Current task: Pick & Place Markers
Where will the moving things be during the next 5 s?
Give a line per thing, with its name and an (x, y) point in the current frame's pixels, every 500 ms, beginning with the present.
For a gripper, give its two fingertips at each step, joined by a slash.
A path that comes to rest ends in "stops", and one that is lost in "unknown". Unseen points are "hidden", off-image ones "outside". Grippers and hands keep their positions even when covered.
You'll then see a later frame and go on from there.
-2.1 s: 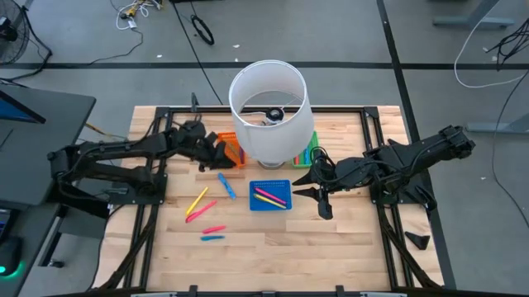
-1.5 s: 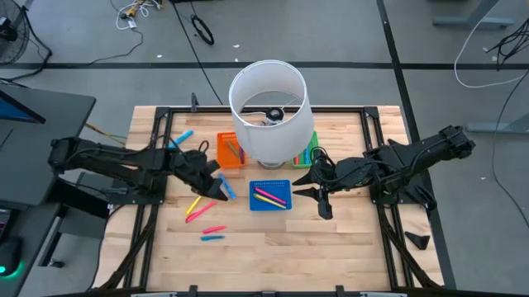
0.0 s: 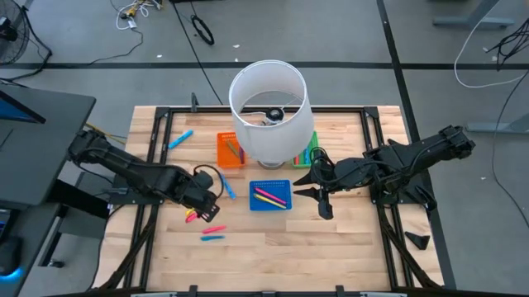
robot's left gripper: (203, 201)/(207, 205) (201, 199)/(207, 205) (193, 187)/(203, 200) (194, 162)/(203, 176) (188, 148)/(197, 160) (179, 135)/(190, 144) (180, 134)/(191, 142) (184, 133)/(194, 139) (183, 123)/(195, 127) (185, 124)/(197, 127) (180, 128)/(192, 134)
robot's right gripper: (294, 192)/(294, 186) (294, 192)/(294, 186) (295, 192)/(294, 186) (293, 188)/(293, 182) (290, 175)/(291, 168) (289, 166)/(290, 160) (287, 162)/(288, 156) (288, 165)/(289, 159) (288, 165)/(289, 159) (301, 180)/(302, 175) (304, 189)/(304, 183)

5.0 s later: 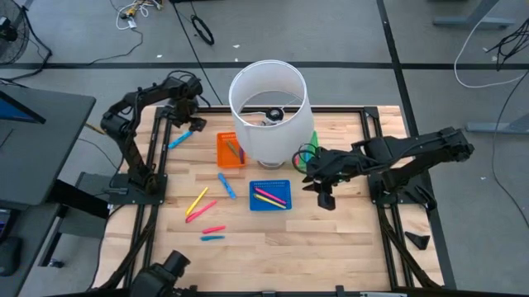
light blue marker: (180, 139) (180, 139) (180, 139) (180, 139) (180, 139) (182, 140) (186, 146) (189, 150) (190, 156) (193, 176) (190, 198)
robot's left gripper: (180, 128)/(192, 134) (186, 132)/(199, 137) (182, 131)/(194, 136) (182, 131)/(192, 137) (182, 132)/(191, 139) (185, 136)/(194, 143) (191, 142)/(194, 144) (192, 146)/(195, 147) (191, 147)/(195, 148) (197, 165)/(200, 166) (195, 187)/(198, 188)
robot's right gripper: (304, 189)/(304, 183) (307, 198)/(306, 192) (309, 204)/(309, 197) (307, 204)/(306, 198) (305, 204)/(305, 198) (305, 205)/(304, 198) (304, 205)/(304, 199) (302, 205)/(302, 199) (302, 205)/(301, 199) (305, 211)/(303, 204) (305, 213)/(303, 206)

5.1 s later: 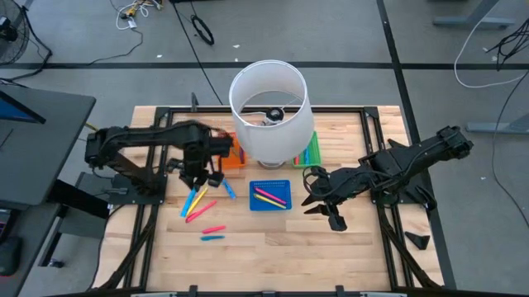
light blue marker: (188, 202) (204, 233) (241, 232) (261, 225) (276, 204) (280, 198) (282, 203) (283, 208) (287, 214) (307, 221) (312, 215)
robot's left gripper: (192, 191)/(196, 193) (211, 220)/(214, 222) (242, 222)/(244, 225) (260, 216)/(261, 220) (277, 198)/(278, 202) (281, 195)/(281, 200) (281, 198)/(280, 202) (281, 192)/(281, 199) (278, 191)/(278, 202) (276, 195)/(276, 206) (276, 195)/(276, 206)
robot's right gripper: (305, 213)/(303, 206) (300, 211)/(299, 205) (298, 215)/(298, 209) (290, 224)/(289, 210) (284, 206)/(285, 192) (270, 207)/(271, 194) (272, 209)/(274, 196) (273, 209)/(273, 206) (281, 220)/(281, 218) (302, 226)/(304, 225) (307, 218)/(309, 218)

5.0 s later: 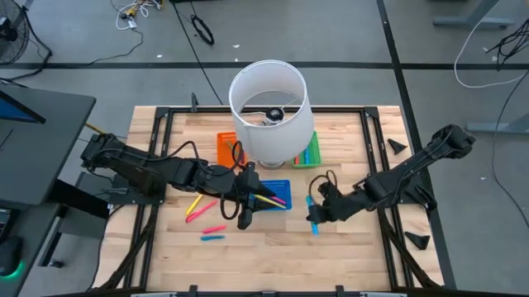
light blue marker: (312, 215) (312, 193) (312, 167) (312, 149) (309, 150) (307, 151) stops
robot's left gripper: (276, 195)/(276, 206) (276, 195)/(276, 205) (276, 193)/(277, 203) (276, 191)/(277, 201) (276, 191)/(277, 201) (276, 192)/(277, 202) (276, 194)/(277, 203) (276, 193)/(278, 201) (275, 191)/(278, 198) (275, 186)/(278, 192) (252, 212)/(256, 215)
robot's right gripper: (307, 218)/(309, 218) (307, 197)/(308, 197) (309, 170)/(309, 171) (307, 151)/(308, 151) (306, 149)/(307, 150) (305, 148)/(308, 150) (305, 148)/(308, 149) (314, 148)/(316, 147) (325, 164)/(325, 162) (329, 180)/(327, 177) (326, 189)/(324, 184)

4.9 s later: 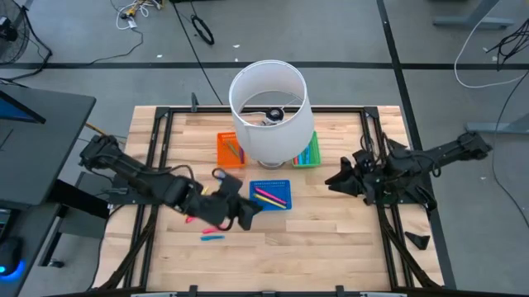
blue marker: (226, 186) (226, 186) (226, 186) (226, 186) (226, 186) (226, 186) (226, 186) (224, 186) (226, 196) (228, 207) (228, 222)
robot's left gripper: (258, 205)/(263, 209) (217, 226)/(223, 227) (195, 220)/(208, 219) (209, 207)/(222, 203) (217, 192)/(229, 188) (219, 184)/(230, 178) (221, 190)/(232, 184) (218, 192)/(227, 189) (221, 193)/(225, 192) (232, 201)/(236, 201) (222, 222)/(225, 223)
robot's right gripper: (328, 187)/(326, 183) (314, 198)/(312, 192) (312, 203)/(309, 197) stops

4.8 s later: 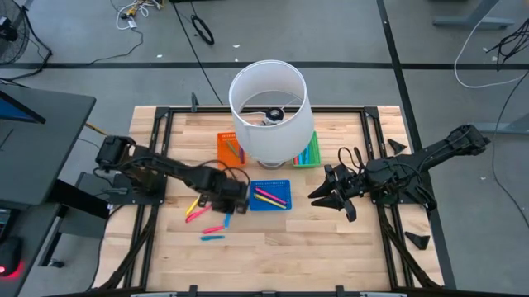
blue marker: (229, 214) (227, 233) (225, 253) (236, 251) (255, 230) (272, 213) (280, 202) (282, 200) (282, 204) (284, 209) (296, 213)
robot's left gripper: (229, 214)/(232, 214) (216, 234)/(217, 237) (215, 255)/(214, 258) (240, 252)/(240, 256) (263, 225)/(263, 230) (274, 212)/(275, 216) (283, 199)/(284, 203) (285, 198)/(285, 203) (285, 196)/(285, 205) (281, 200)/(282, 215) (275, 211)/(276, 225)
robot's right gripper: (311, 204)/(309, 198) (311, 204)/(309, 198) (310, 201)/(308, 196) (300, 194)/(298, 189) (301, 210)/(298, 204) (304, 217)/(300, 207) (294, 216)/(292, 204) (279, 216)/(278, 203) (278, 213)/(278, 210) (282, 221)/(282, 219) (295, 224)/(296, 222)

